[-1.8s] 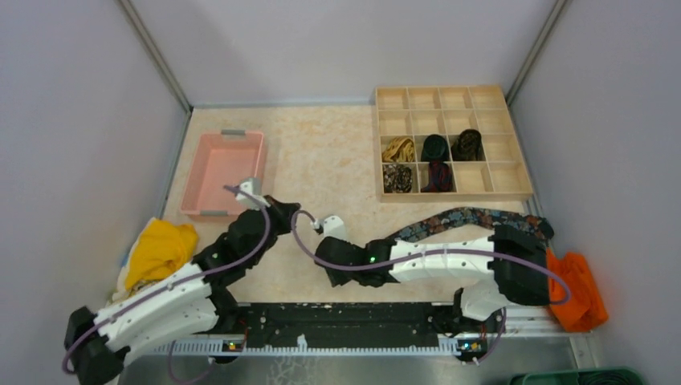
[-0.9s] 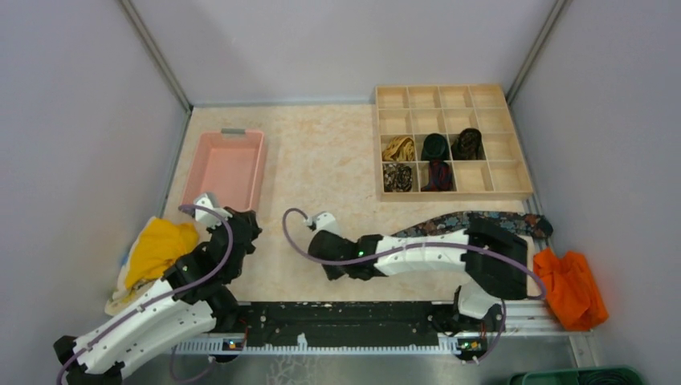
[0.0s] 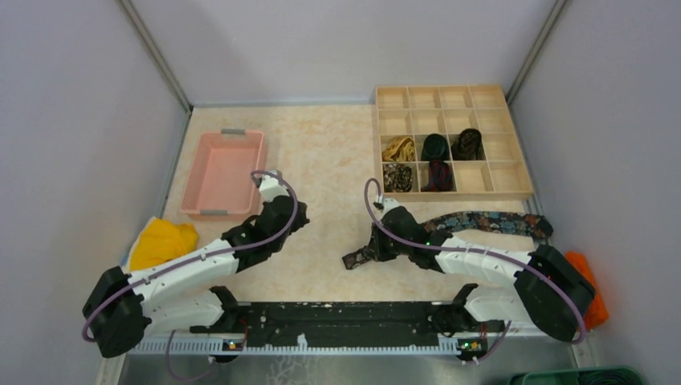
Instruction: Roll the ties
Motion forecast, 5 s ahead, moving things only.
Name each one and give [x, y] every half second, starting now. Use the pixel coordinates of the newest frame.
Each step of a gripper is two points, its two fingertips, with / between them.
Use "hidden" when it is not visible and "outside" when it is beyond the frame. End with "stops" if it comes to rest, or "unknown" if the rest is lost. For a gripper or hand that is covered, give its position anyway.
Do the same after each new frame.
robot's left gripper: [305, 205]/[305, 205] [332, 216]/[332, 216] [344, 225]/[344, 225] [355, 236]/[355, 236] [358, 251]/[358, 251] [354, 244]/[354, 244] [364, 229]/[364, 229] [344, 218]/[344, 218] [274, 196]/[274, 196] [267, 204]/[267, 204] [266, 205]/[266, 205]
robot's right gripper: [366, 252]/[366, 252] [374, 254]/[379, 253] [368, 250]/[372, 249] [364, 278]/[364, 278] [354, 264]/[354, 264] [364, 266]/[364, 266] [379, 272]/[379, 272] [383, 266]/[383, 266] [349, 257]/[361, 250] [345, 261]/[360, 252] [354, 260]/[364, 255]

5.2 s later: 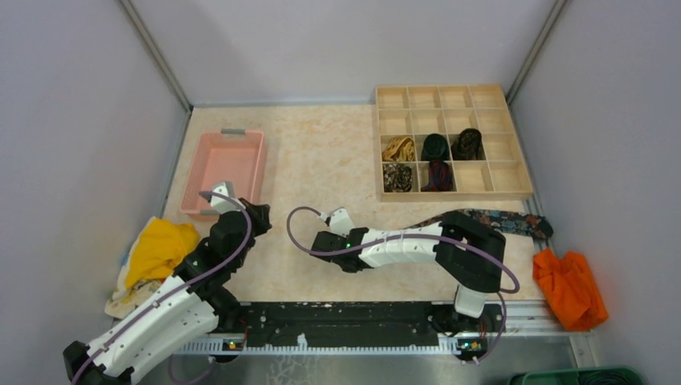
dark floral tie: [462, 223] [448, 232] [433, 238] [432, 238] [433, 238] [434, 238] [431, 239] [428, 241] stops
robot's left gripper: [267, 206]/[267, 206] [267, 205]/[267, 205] [277, 202]/[277, 202] [290, 199]/[290, 199] [298, 198]/[298, 198] [310, 199]/[310, 199] [317, 203]/[317, 203] [319, 210]/[319, 210] [323, 214]/[323, 214] [335, 226]/[335, 226] [341, 244]/[341, 244]
robot's right gripper: [358, 256]/[361, 255] [321, 265]/[323, 264] [326, 267]/[327, 267] [335, 264]/[337, 265] [348, 264]/[349, 265] [358, 256]/[364, 257] [356, 266]/[361, 265] [349, 265]/[350, 265] [345, 269]/[352, 269] [352, 258]/[361, 257] [351, 289]/[351, 289]

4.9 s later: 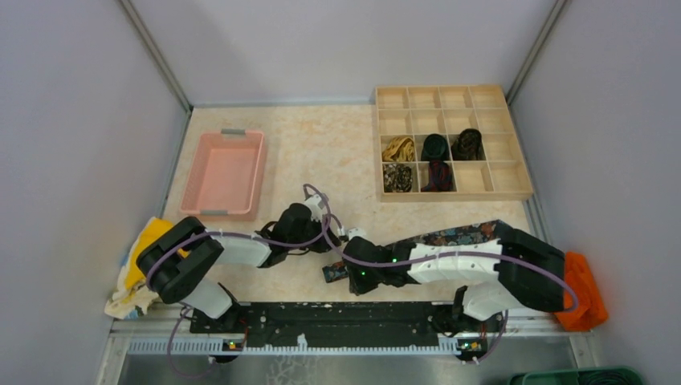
robot's left gripper: [340, 242]/[340, 242] [349, 257]/[349, 257] [335, 241]/[335, 241] [266, 203]/[266, 203] [245, 211]/[245, 211] [245, 211]/[245, 211] [247, 211]/[247, 211] [262, 206]/[262, 206] [278, 204]/[278, 204] [291, 203]/[291, 203] [304, 204]/[304, 204]
robot's right gripper: [351, 289]/[351, 289] [348, 278]/[348, 278] [354, 279]/[354, 279] [330, 274]/[342, 267] [322, 279]/[338, 268] [336, 271]/[344, 266] [333, 267]/[337, 265] [323, 268]/[326, 267] [334, 267]/[336, 267] [344, 266]/[346, 266] [352, 265]/[361, 264]

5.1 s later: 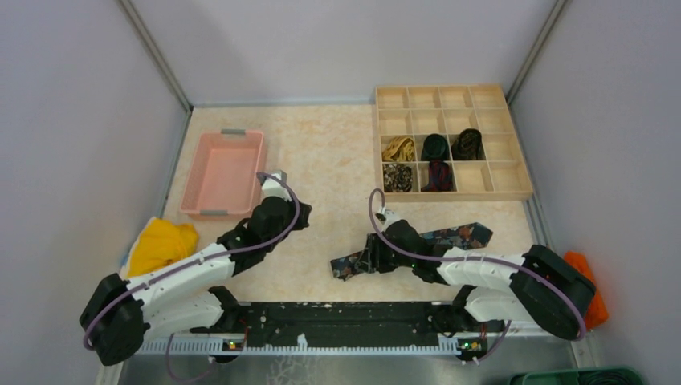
dark floral tie: [414, 247] [414, 247] [414, 247] [414, 247] [414, 247] [414, 247] [416, 246] [417, 246] [415, 245] [409, 245] [396, 248]
robot's left gripper: [310, 206]/[310, 206] [333, 220]/[333, 220] [344, 234]/[344, 234] [351, 247]/[351, 247] [343, 238]/[343, 238] [279, 200]/[279, 200] [263, 211]/[263, 211] [263, 212]/[263, 212] [265, 211]/[265, 211] [268, 210]/[268, 210] [274, 209]/[274, 209]
robot's right gripper: [356, 264]/[366, 263] [359, 269]/[359, 269] [350, 285]/[350, 285] [346, 277]/[346, 277] [346, 278]/[346, 278] [333, 265]/[347, 259] [326, 269]/[343, 258] [338, 267]/[355, 257] [347, 257]/[353, 255] [329, 258]/[334, 256] [326, 267]/[330, 266]

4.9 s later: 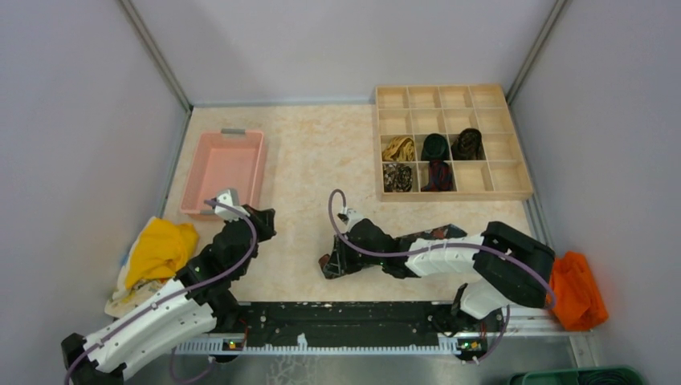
robot's left gripper: [273, 210]/[273, 210] [291, 208]/[291, 208] [302, 206]/[302, 206] [316, 211]/[316, 211] [333, 210]/[333, 210] [352, 224]/[352, 224] [353, 235]/[353, 235] [357, 242]/[357, 242] [352, 244]/[352, 244] [349, 249]/[349, 249] [339, 242]/[339, 242]
robot's right gripper: [325, 267]/[329, 266] [338, 265]/[342, 265] [350, 264]/[359, 264] [360, 260]/[369, 260] [355, 266]/[363, 264] [359, 282]/[359, 282] [355, 271]/[355, 271] [363, 267]/[363, 267] [406, 266]/[406, 266] [421, 251]/[421, 251] [412, 244]/[412, 244]

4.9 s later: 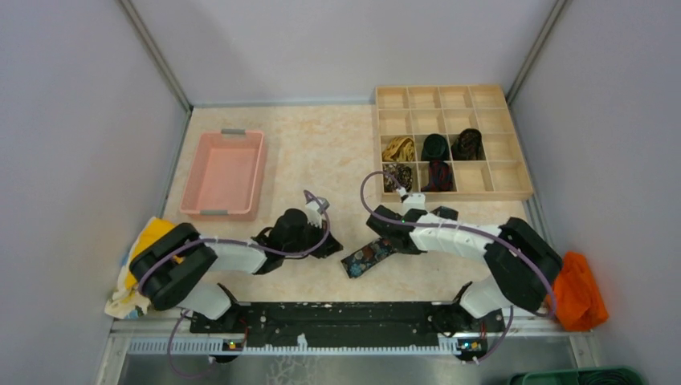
dark floral tie: [399, 241] [397, 241] [397, 240] [400, 239] [401, 237] [375, 237] [350, 245] [350, 242] stops
robot's left gripper: [342, 246]/[342, 246] [268, 203]/[268, 203] [244, 206]/[244, 206] [245, 208]/[245, 208] [251, 205]/[251, 205] [252, 205]/[252, 205] [258, 202]/[258, 202] [269, 196]/[269, 196] [288, 193]/[288, 193] [309, 199]/[309, 199] [320, 200]/[320, 200]
robot's right gripper: [416, 245]/[416, 245] [364, 257]/[369, 255] [333, 272]/[353, 261] [350, 267]/[369, 257] [365, 256]/[371, 254] [324, 270]/[329, 268] [308, 272]/[312, 270] [322, 255]/[325, 255] [333, 253]/[341, 252] [342, 245]/[353, 242] [347, 243]/[352, 241]

